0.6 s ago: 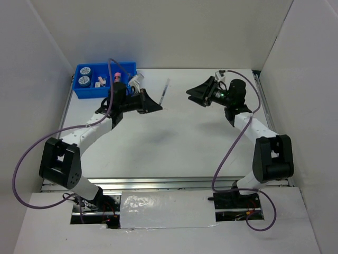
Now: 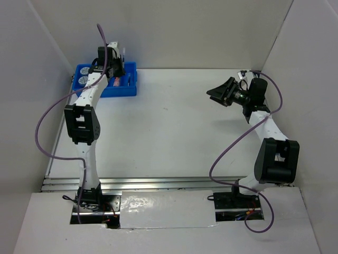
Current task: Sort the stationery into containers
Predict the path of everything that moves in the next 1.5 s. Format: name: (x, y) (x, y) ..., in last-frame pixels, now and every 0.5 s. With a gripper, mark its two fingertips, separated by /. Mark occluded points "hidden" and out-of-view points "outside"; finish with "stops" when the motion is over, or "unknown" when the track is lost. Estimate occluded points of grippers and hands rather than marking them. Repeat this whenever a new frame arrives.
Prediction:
blue pen: (124, 59) (126, 72) (128, 78) (128, 78)
robot's left gripper: (124, 72)/(124, 72) (125, 83)/(126, 83) (122, 77)/(130, 76) (105, 73)/(123, 76)
robot's right gripper: (207, 92)/(210, 96) (207, 93)/(210, 97) (206, 93)/(209, 98) (212, 101)/(223, 102)

